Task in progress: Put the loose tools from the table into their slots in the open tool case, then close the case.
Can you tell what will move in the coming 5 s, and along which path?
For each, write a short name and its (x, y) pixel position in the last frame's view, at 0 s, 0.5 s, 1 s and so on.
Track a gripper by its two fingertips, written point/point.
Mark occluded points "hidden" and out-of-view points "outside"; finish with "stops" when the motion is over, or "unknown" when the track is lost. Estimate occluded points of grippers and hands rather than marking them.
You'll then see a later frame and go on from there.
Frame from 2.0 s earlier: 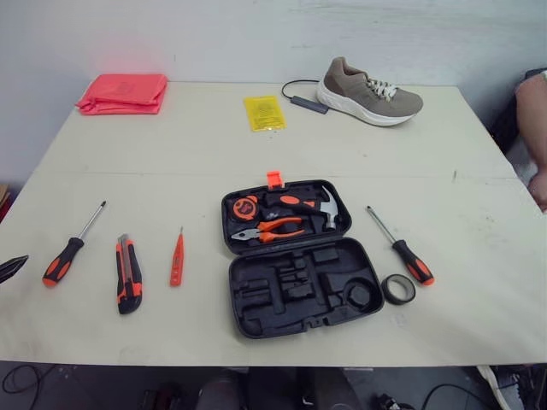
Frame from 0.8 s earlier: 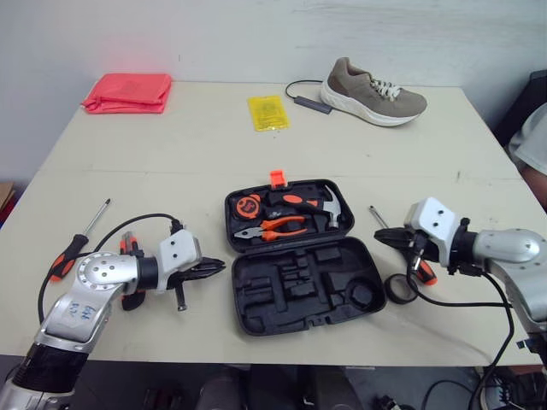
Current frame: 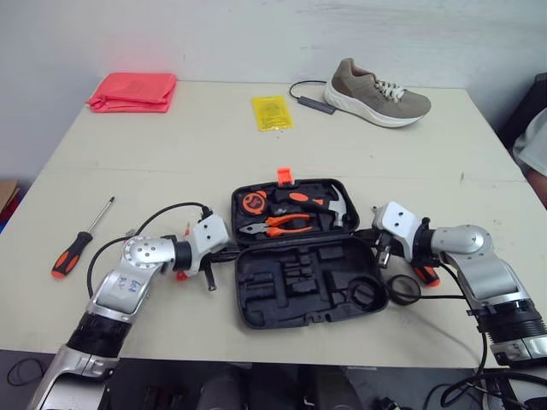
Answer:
black and orange Phillips screwdriver: (74, 249) (74, 249) (74, 249) (74, 249) (74, 249) (74, 249) (82, 241) (126, 205) (259, 240) (282, 257) (284, 256)
left gripper: (242, 249)/(242, 255) (211, 239)/(211, 243) (179, 229)/(180, 232) outside outside outside (72, 241)/(99, 253) (122, 206)/(131, 219) (247, 231)/(245, 252) (277, 252)/(272, 266) (280, 252)/(275, 266)
right gripper: (353, 231)/(352, 235) (372, 237)/(371, 240) (391, 242)/(391, 246) (479, 275)/(477, 278) (481, 271)/(474, 287) (427, 241)/(410, 279) (383, 220)/(360, 275) (382, 229)/(363, 285) (402, 242)/(382, 292) (403, 243)/(382, 292) (401, 247)/(379, 296)

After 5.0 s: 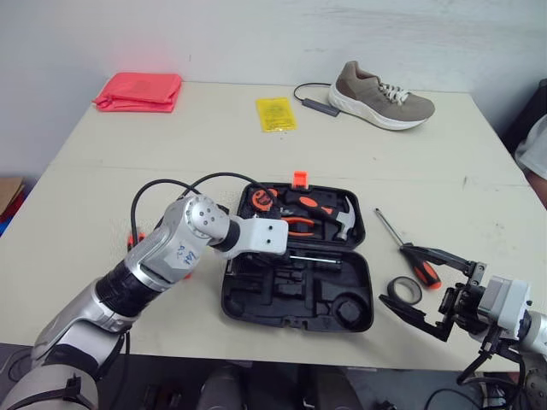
left gripper: (280, 252)/(275, 266) (280, 251)/(275, 265) (283, 251)/(279, 261) (286, 250)/(283, 257) (290, 249)/(288, 254) (295, 252)/(294, 257) (240, 250)/(246, 259) (91, 241)/(118, 256) (48, 234)/(81, 255) (166, 201)/(183, 238) (251, 219)/(252, 268)
right gripper: (401, 247)/(379, 296) (400, 246)/(378, 296) (400, 248)/(378, 297) (400, 250)/(378, 299) (401, 251)/(378, 301) (407, 258)/(383, 304) (444, 275)/(423, 312) (517, 311)/(506, 331) outside (493, 242)/(449, 263) (444, 260)/(412, 275)

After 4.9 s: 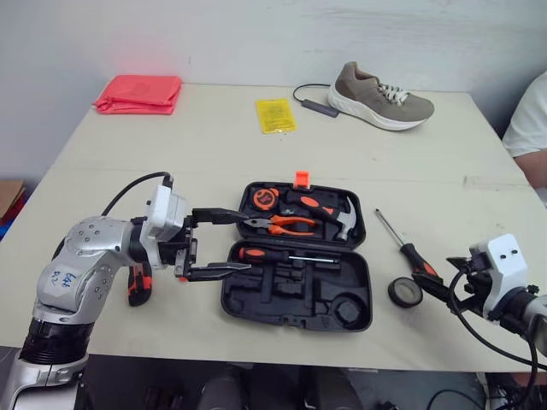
black and orange flathead screwdriver: (412, 255) (412, 255) (424, 235) (376, 241) (319, 265) (319, 267) (319, 269) (317, 271) stops
left gripper: (250, 218)/(251, 266) (255, 222)/(256, 272) (264, 223)/(262, 277) (251, 231)/(246, 285) (233, 240)/(228, 292) (233, 239)/(229, 290) (234, 238)/(231, 289) (234, 237)/(232, 287) (235, 235)/(232, 285) stops
right gripper: (446, 259)/(412, 275) (436, 263)/(413, 274) (446, 246)/(427, 257) (399, 243)/(389, 261) (340, 258)/(339, 280) (337, 260)/(336, 281) (337, 260)/(336, 282) (343, 254)/(341, 282) (332, 251)/(330, 276) (302, 266)/(302, 271) (297, 270)/(297, 275)

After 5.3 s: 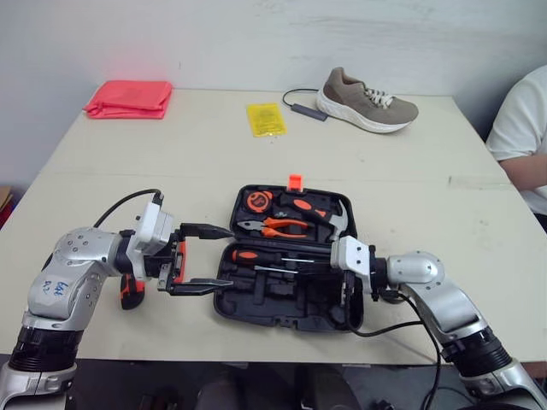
orange voltage tester pen: (181, 258) (181, 258) (181, 258) (181, 258) (181, 258) (183, 257) (187, 253) (200, 252) (246, 263) (266, 280) (265, 279)
black and orange utility knife: (133, 272) (133, 272) (133, 272) (133, 272) (133, 272) (136, 271) (141, 268) (145, 266) (142, 268) stops
left gripper: (235, 235)/(233, 283) (158, 222)/(169, 261) (77, 258)/(83, 273) (45, 262)/(61, 268) (96, 239)/(136, 252) (144, 247)/(183, 257) (165, 253)/(190, 258) (190, 257)/(201, 261) (228, 255)/(228, 272) (252, 270)/(247, 285) (253, 269)/(249, 284)
right gripper: (295, 271)/(295, 276) (382, 238)/(371, 272) (463, 251)/(439, 286) (481, 243)/(452, 283) (415, 224)/(395, 275) (383, 232)/(369, 287) (377, 233)/(362, 289) (374, 236)/(359, 291) (385, 244)/(370, 297) (395, 248)/(378, 299) (395, 246)/(376, 298)

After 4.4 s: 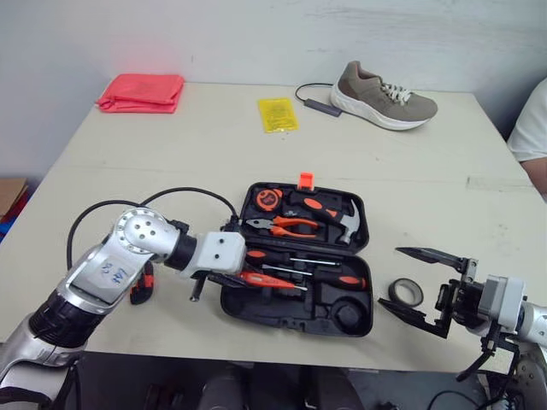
left gripper: (251, 270)/(247, 285) (253, 269)/(249, 284) (254, 269)/(250, 283) (253, 266)/(249, 280) (252, 263)/(250, 272) (264, 268)/(262, 273) (237, 258)/(241, 269) (164, 226)/(180, 251) (40, 243)/(77, 265) (32, 261)/(78, 269) (80, 266)/(127, 262)
right gripper: (395, 249)/(378, 300) (395, 246)/(377, 298) (394, 244)/(375, 296) (393, 240)/(373, 292) (388, 230)/(367, 282) (387, 230)/(366, 281) (424, 246)/(400, 294) (511, 273)/(478, 312) (545, 287)/(522, 322) (484, 271)/(464, 314) (397, 250)/(383, 304)

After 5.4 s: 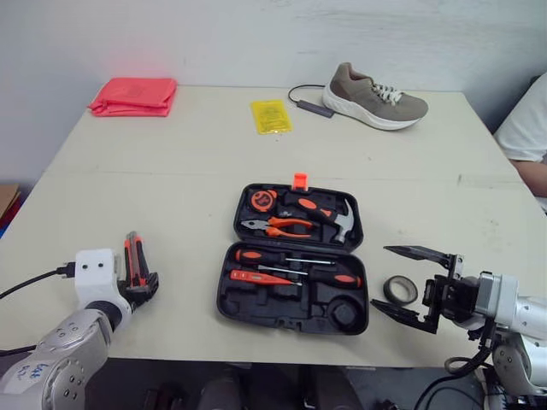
black and orange utility knife: (136, 272) (148, 264) (190, 253) (257, 278) (275, 299) (275, 302) (275, 304) stops
left gripper: (119, 273)/(156, 273) (137, 268)/(161, 266) (180, 253)/(194, 265) (251, 269)/(249, 295) (270, 289)/(265, 309) (277, 284)/(273, 304) (284, 280)/(281, 299) (288, 281)/(285, 298) (286, 293)/(283, 300) (285, 298)/(283, 303) (263, 248)/(263, 271)
right gripper: (383, 247)/(371, 302) (383, 249)/(369, 302) (386, 262)/(375, 317) (387, 282)/(379, 341) (392, 286)/(381, 345) (394, 285)/(383, 342) (397, 284)/(384, 339) (399, 283)/(386, 337) (400, 283)/(386, 336) (414, 281)/(395, 331) (471, 280)/(438, 323)

